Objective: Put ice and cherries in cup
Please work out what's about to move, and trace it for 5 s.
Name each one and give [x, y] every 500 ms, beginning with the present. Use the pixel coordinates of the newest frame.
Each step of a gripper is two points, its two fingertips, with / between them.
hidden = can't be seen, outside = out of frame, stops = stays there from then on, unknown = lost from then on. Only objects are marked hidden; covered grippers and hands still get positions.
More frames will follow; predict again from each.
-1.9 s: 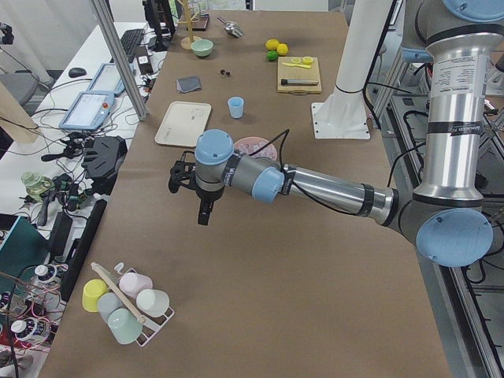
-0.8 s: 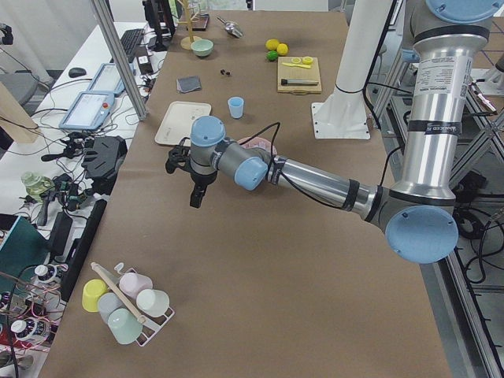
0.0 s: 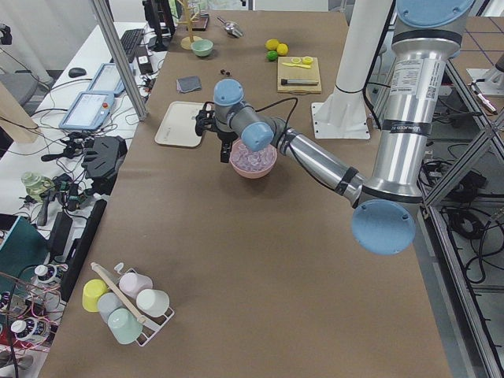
robot's left gripper: [226, 161]/[230, 141] [244, 152]/[245, 134] [250, 159]/[250, 142] [254, 164]/[254, 148] [254, 167]/[255, 151] [254, 165]/[255, 150] [255, 165]/[255, 149] [251, 167]/[251, 151] stops

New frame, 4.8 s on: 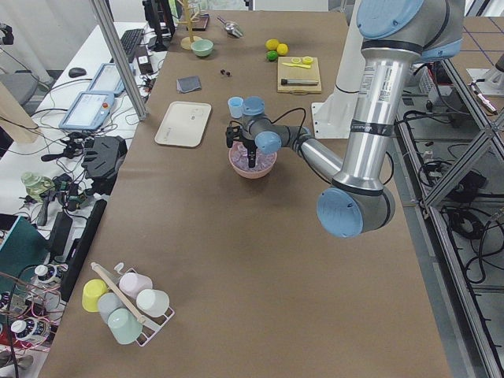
clear ice cube: [252, 167] [252, 166] [251, 164] [245, 161] [233, 140] [221, 112] [222, 104] [226, 100] [230, 101] [234, 103] hidden
robot's left gripper: [251, 167]/[251, 155] [252, 166]/[251, 155] [251, 164]/[251, 156] [246, 162]/[246, 154] [228, 137]/[228, 130] [218, 110]/[219, 103] [217, 102]/[218, 95] [225, 101]/[225, 93] [230, 104]/[231, 97] stops

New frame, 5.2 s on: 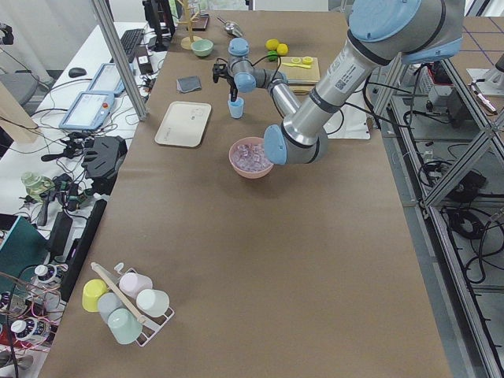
clear ice cube: [254, 164] [254, 164] [254, 164] [254, 164] [254, 164] [254, 164] [254, 164] [254, 164] [254, 164] [254, 162] [249, 147]
robot's left gripper: [233, 102]/[233, 94] [232, 103]/[233, 90] [230, 118]/[230, 102] [238, 147]/[237, 130] [244, 157]/[245, 142] [251, 161]/[253, 147] [253, 163]/[255, 151] [254, 166]/[257, 154] [255, 165]/[257, 155] [256, 161]/[257, 157] [256, 158]/[257, 154]

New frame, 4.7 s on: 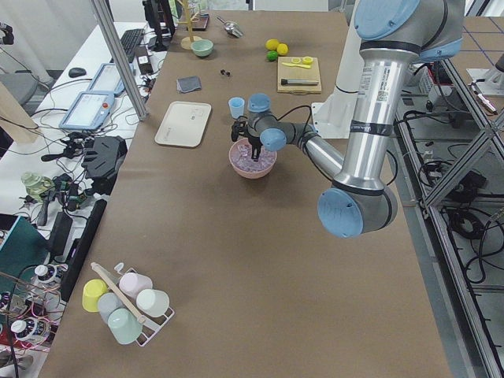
clear ice cube: [254, 161] [247, 141] [240, 120] [235, 104] [236, 100] [237, 98] hidden hidden hidden hidden hidden
robot's left gripper: [256, 161]/[257, 157] [255, 155]/[256, 151] [241, 127]/[242, 123] [238, 103]/[239, 99] [239, 100]/[239, 96] [237, 97]/[238, 94] [234, 99]/[234, 96] [231, 102]/[232, 96] [223, 98]/[227, 85] [216, 115]/[219, 101] [211, 146]/[216, 130]
robot's right gripper: [249, 4]/outside [249, 4]/outside [249, 4]/outside [248, 3]/outside [249, 3]/outside [250, 4]/outside [250, 4]/outside [250, 4]/[248, 0] [243, 10]/[242, 6] [232, 36]/[231, 31] [233, 58]/[232, 51]

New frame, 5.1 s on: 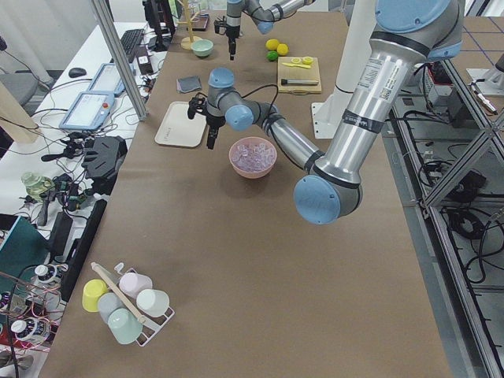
robot's left gripper: [211, 148]/[215, 132] [210, 152]/[215, 136] [210, 153]/[215, 137] [211, 153]/[216, 137] [211, 153]/[216, 137] [211, 153]/[216, 137] [211, 153]/[216, 137] [212, 155]/[218, 140] stops
robot's right gripper: [233, 60]/[231, 53] [231, 76]/[230, 68] [231, 78]/[230, 71] [230, 77]/[229, 72] [229, 76]/[228, 73] [223, 70]/[223, 68] [220, 67]/[220, 65] [226, 80]/[227, 78] [237, 93]/[237, 91] [240, 96]/[240, 95] [239, 97]/[239, 94]

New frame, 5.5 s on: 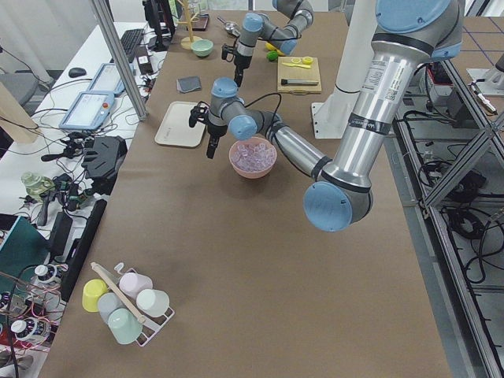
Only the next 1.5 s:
robot's left gripper: [210, 158]/[216, 142] [204, 192]/[211, 174] [209, 246]/[218, 222] [227, 265]/[233, 238]
robot's right gripper: [235, 93]/[235, 85] [228, 67]/[228, 59] [231, 30]/[227, 25] [236, 15]/[231, 10]

